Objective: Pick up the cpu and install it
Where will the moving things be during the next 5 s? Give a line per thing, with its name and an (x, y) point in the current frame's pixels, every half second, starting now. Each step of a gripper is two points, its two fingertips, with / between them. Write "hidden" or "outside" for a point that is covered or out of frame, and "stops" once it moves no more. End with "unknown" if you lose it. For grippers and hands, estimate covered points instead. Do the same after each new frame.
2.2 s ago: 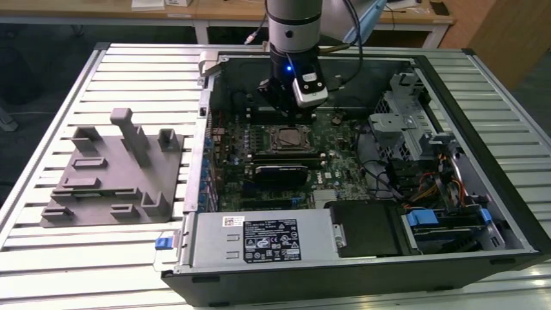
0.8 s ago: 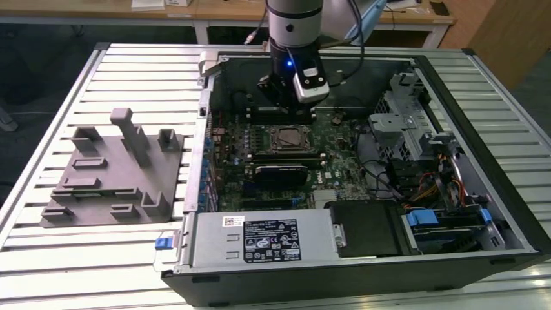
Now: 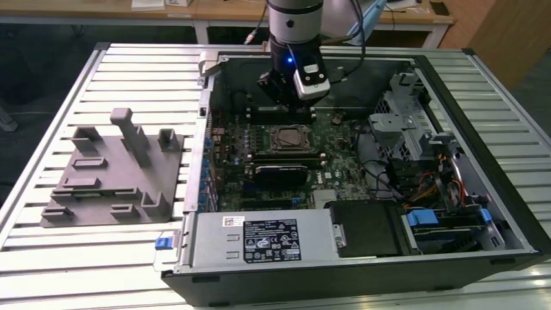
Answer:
gripper: (293, 127)/(292, 127) (293, 128)/(293, 128) (293, 131)/(293, 131) (294, 134)/(294, 134) (294, 136)/(294, 136) (294, 137)/(294, 137) (295, 139)/(294, 139) stops

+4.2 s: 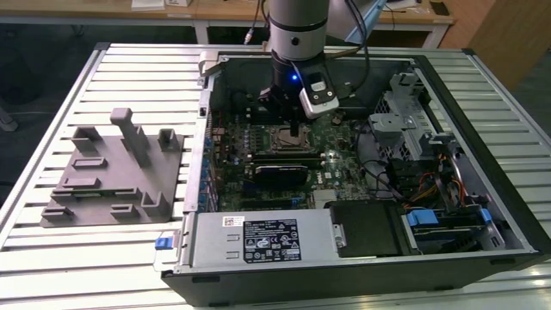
gripper: (295, 141)/(294, 141) (295, 142)/(294, 142) (295, 143)/(294, 143) (295, 145)/(295, 145) (294, 146)/(294, 146) (292, 148)/(292, 148) (290, 150)/(290, 150) (288, 152)/(288, 152) (288, 152)/(287, 152) (285, 152)/(285, 152) (283, 154)/(282, 154)

